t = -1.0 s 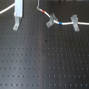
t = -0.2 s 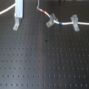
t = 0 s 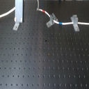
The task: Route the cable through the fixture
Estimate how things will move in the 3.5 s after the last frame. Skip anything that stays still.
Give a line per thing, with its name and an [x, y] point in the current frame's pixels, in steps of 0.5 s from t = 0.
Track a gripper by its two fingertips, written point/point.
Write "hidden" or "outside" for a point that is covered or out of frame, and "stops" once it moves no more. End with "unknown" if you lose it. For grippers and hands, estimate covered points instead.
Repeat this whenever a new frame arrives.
white cable with colored bands: [43, 11] [43, 10] [43, 10] [43, 10] [43, 11] [43, 12] [43, 13] [42, 14]
robot gripper: outside [27, 2]/[28, 1] [24, 1]/[25, 0] [23, 2]/[24, 1] [20, 4]/[21, 3] [17, 7]/[18, 5] [15, 10]/[16, 9] [13, 12]/[14, 10]

